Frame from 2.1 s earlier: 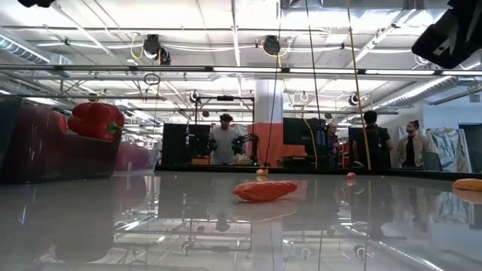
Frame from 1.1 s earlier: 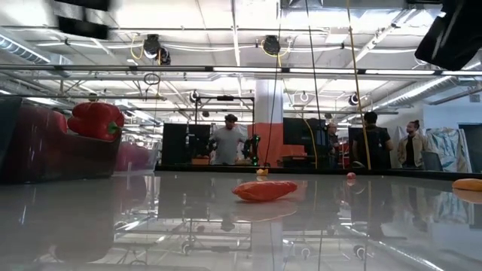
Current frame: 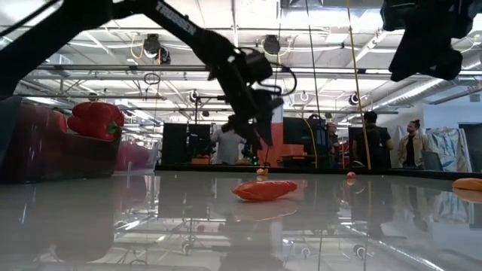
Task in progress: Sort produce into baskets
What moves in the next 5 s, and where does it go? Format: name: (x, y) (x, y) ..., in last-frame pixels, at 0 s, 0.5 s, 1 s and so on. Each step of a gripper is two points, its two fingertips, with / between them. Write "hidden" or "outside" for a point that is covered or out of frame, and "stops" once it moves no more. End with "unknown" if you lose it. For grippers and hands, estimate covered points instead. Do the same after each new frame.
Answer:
robot's left gripper: (262, 148)/(272, 145) (255, 162)/(263, 161) (264, 160)/(273, 159) (268, 153)/(273, 160) (263, 160)/(264, 173) (269, 162)/(259, 176) (271, 165)/(261, 175) (270, 166)/(264, 172) (270, 168)/(269, 168) (278, 125)/(278, 125) (241, 106)/(241, 106)
robot's right gripper: (392, 73)/(394, 80) (383, 80)/(385, 86) (387, 76)/(388, 82) (395, 72)/(396, 80) (395, 71)/(396, 78) (395, 71)/(396, 79) (395, 71)/(396, 78) (392, 68)/(393, 76) (388, 63)/(389, 71) (393, 61)/(394, 70) (338, 79)/(341, 85)

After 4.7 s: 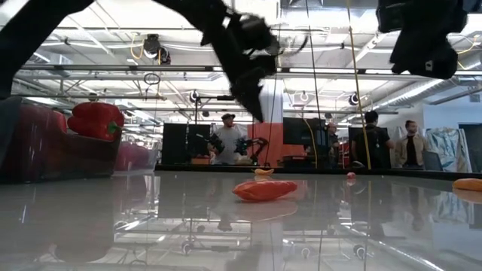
small yellow banana: (264, 172) (264, 172) (264, 172) (264, 172) (259, 171) (253, 169) hidden hidden hidden hidden hidden
robot's left gripper: (262, 120)/(262, 120) (235, 76)/(235, 76) (202, 33)/(202, 33) (198, 28)/(198, 28) (197, 27)/(197, 27) outside (128, 26)/(128, 26) (130, 41)/(130, 41) (129, 43)/(128, 41) (131, 51)/(128, 40) (127, 46)/(123, 31)
robot's right gripper: (391, 65)/(393, 73) (302, 105)/(306, 109) (261, 150)/(269, 151) (256, 167)/(268, 166) (264, 186)/(272, 185) (267, 178)/(268, 178) (218, 142)/(218, 142) outside outside outside outside

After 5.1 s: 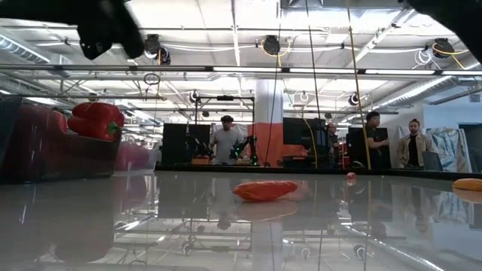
small pinkish-red fruit: (351, 176) (351, 176) (351, 176) (351, 176) (351, 176) (349, 176) (322, 162) (231, 93) hidden hidden hidden
robot's left gripper: (128, 43)/(125, 26) (147, 29)/(142, 10) (146, 33)/(142, 11) (164, 36)/(162, 14) (171, 45)/(169, 25) (171, 46)/(169, 26) (170, 43)/(167, 23) (142, 54)/(136, 37) (123, 63)/(117, 51) stops
robot's right gripper: outside (235, 57)/(243, 66) (286, 78)/(292, 79) (333, 126)/(343, 123) (340, 165)/(354, 162) (347, 183)/(358, 181) (343, 171)/(343, 171) (233, 100)/(234, 100) outside outside outside

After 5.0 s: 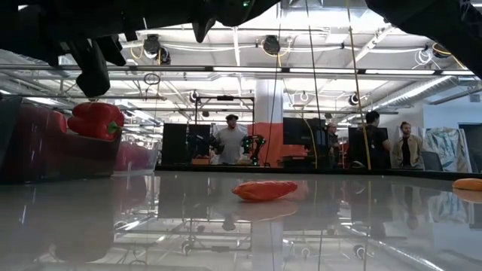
red chili pepper: (264, 190) (264, 190) (264, 190) (264, 190) (264, 190) (264, 191) (264, 193) (184, 151) (111, 112) hidden hidden
robot's left gripper: (124, 64)/(116, 53) (125, 65)/(118, 54) (128, 64)/(122, 54) (133, 62)/(127, 51) (136, 59)/(130, 48) (135, 59)/(130, 48) (135, 59)/(130, 48) (127, 64)/(120, 53) (107, 74)/(98, 63) stops
robot's right gripper: outside outside (160, 26)/(167, 40) (265, 7)/(264, 23) (253, 59)/(244, 69) (282, 155)/(259, 154) (306, 201)/(285, 194) (294, 197)/(293, 196) (85, 101)/(86, 101) outside outside

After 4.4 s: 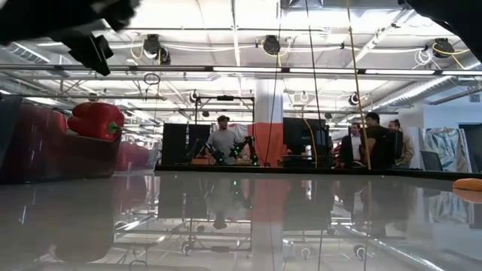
orange oblong vegetable: (469, 184) (469, 184) (469, 184) (469, 184) (469, 184) (469, 184) (469, 184) (469, 184) (458, 179) (444, 173) (358, 109)
robot's left gripper: (108, 74)/(99, 64) (108, 74)/(99, 64) (109, 74)/(101, 63) (111, 74)/(103, 63) (127, 63)/(121, 52) (145, 57)/(143, 45) (187, 47)/(189, 31) (194, 53)/(196, 37) (193, 53)/(196, 36) (191, 52)/(194, 35) (164, 46)/(164, 26)
robot's right gripper: outside outside outside (96, 48)/(108, 58) (274, 51)/(278, 60) (376, 91)/(387, 96) (440, 150)/(468, 151) (454, 179)/(479, 179) (463, 197)/(477, 196) (465, 191)/(466, 191) (349, 127)/(350, 127)

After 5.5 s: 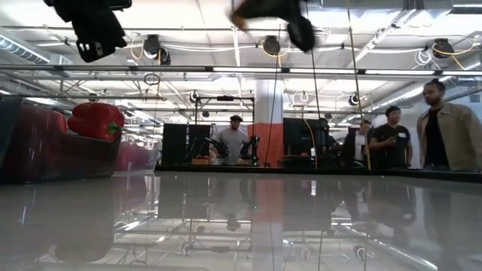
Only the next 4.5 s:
robot's left gripper: (124, 45)/(122, 35) (122, 63)/(119, 55) (123, 69)/(118, 60) (123, 69)/(117, 59) (123, 70)/(117, 60) (139, 55)/(135, 43) (162, 27)/(161, 14) outside outside outside
robot's right gripper: (232, 22)/(232, 23) outside outside outside outside outside/(45, 16) (162, 1)/(167, 16) outside/(253, 4) outside outside

